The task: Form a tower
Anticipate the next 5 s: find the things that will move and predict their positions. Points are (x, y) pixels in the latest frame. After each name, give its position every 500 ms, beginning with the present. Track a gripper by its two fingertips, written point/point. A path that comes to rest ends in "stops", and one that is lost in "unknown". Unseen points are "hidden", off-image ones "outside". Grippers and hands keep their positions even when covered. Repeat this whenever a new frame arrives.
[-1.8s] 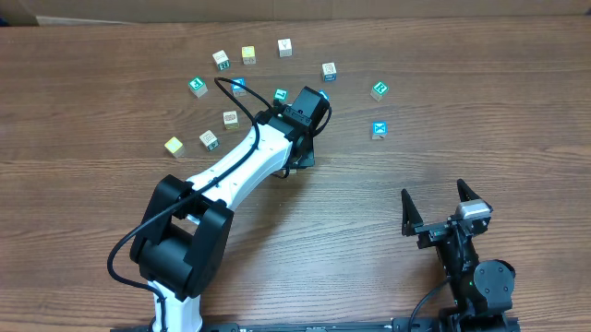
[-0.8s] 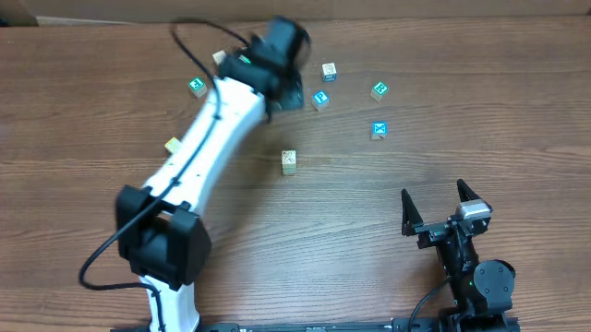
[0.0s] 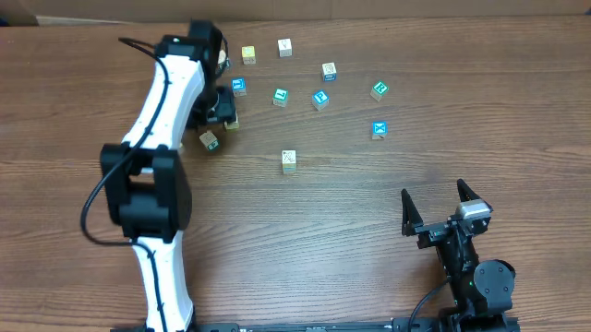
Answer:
white block with teal side: (209, 140) (212, 140) (213, 139) (213, 139) (213, 139) (213, 139) (213, 139) hidden (291, 131) (290, 141) (289, 151)
robot's left gripper: (198, 128)/(226, 123) (207, 147)/(225, 144) (207, 141)/(227, 138) (205, 144)/(227, 140) (204, 143)/(225, 139) (208, 140)/(221, 138) (209, 140)/(216, 138) (205, 100)/(214, 97) (271, 120)/(280, 119) (288, 142)/(295, 141) (283, 149)/(291, 149)

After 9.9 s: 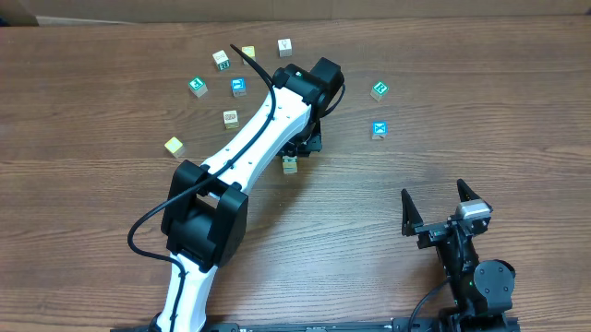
robot's left gripper: (284, 153)/(292, 153) (284, 153)/(292, 153) (284, 153)/(292, 152) (284, 152)/(292, 152) (284, 153)/(292, 152) (284, 153)/(291, 153) (283, 153)/(292, 153) (283, 155)/(292, 154) (280, 157)/(295, 157) (277, 150)/(300, 148) (228, 78)/(263, 69)

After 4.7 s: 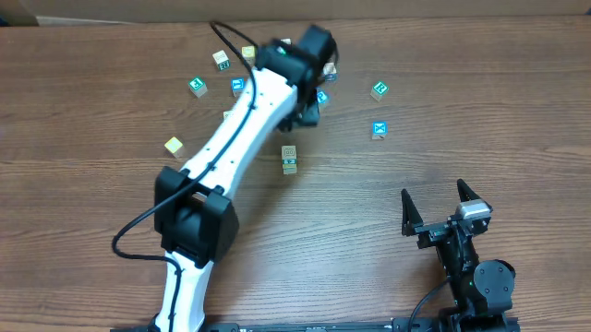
robot's left gripper: (275, 122)/(299, 119) (188, 72)/(224, 60) (170, 77)/(198, 72) (181, 82)/(210, 82) (185, 87)/(211, 87) (191, 92)/(213, 92) (195, 96)/(208, 96) (184, 83)/(212, 86) (194, 84)/(207, 86) (198, 90)/(209, 91) (186, 95)/(219, 93)

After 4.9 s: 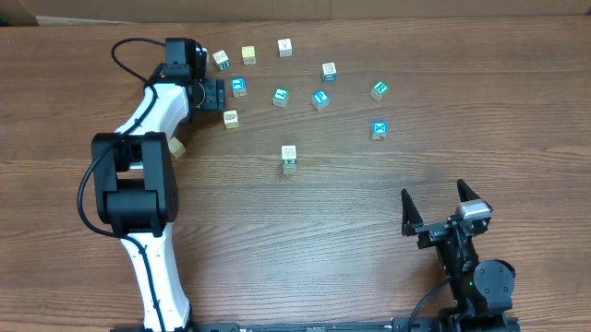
robot's left gripper: (188, 96)/(219, 96) (171, 80)/(213, 75) (148, 99)/(189, 86) stops
robot's right gripper: (407, 191)/(456, 180) (407, 191)/(456, 180) (406, 191)/(456, 180) (401, 195)/(447, 183) (427, 166)/(480, 158) (396, 97)/(433, 102) (384, 127)/(384, 127) (306, 133)/(306, 133) (262, 137)/(270, 135) (252, 140)/(268, 133) (252, 139)/(267, 132)

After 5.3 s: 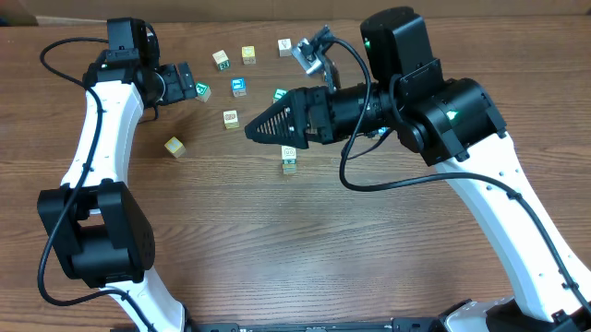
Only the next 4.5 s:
robot's right gripper: (253, 134)/(278, 129) (276, 132)/(294, 136) (287, 128)/(324, 139) (281, 140)/(326, 140) (259, 145)/(306, 138) (262, 147)/(308, 142) (266, 159)/(309, 156) (269, 167)/(310, 165) (273, 168)/(314, 165) (276, 163)/(314, 160)

